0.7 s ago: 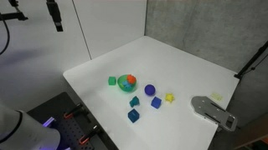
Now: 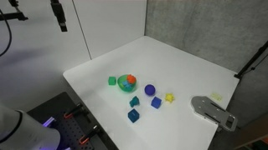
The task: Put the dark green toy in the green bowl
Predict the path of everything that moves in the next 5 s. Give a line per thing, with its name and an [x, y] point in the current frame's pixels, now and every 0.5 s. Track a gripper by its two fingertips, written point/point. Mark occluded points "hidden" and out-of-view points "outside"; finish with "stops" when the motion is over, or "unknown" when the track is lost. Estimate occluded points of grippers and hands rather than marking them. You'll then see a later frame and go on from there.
gripper: [64, 32]/[62, 26] [79, 36]/[77, 30] [94, 41]/[92, 35] [108, 49]/[106, 43] [120, 61]/[118, 54] [129, 71]/[125, 62] [134, 78]/[129, 69] [136, 79]/[130, 70] [138, 90]/[133, 81] [143, 100]/[138, 90] [141, 102]/[137, 92]

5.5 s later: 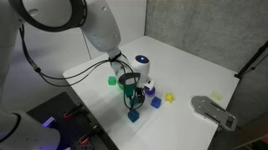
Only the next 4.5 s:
dark green toy: [134, 102] [134, 102] [135, 100] [135, 92] [133, 85] [131, 85] stops
gripper: [140, 102]/[136, 92] [137, 105]/[134, 95] [137, 103]/[135, 98] [142, 94]/[141, 90] [136, 85]/[134, 82] [131, 84]/[128, 78] [132, 81]/[128, 72] [135, 77]/[131, 67] [134, 73]/[128, 63] [130, 66]/[121, 57]

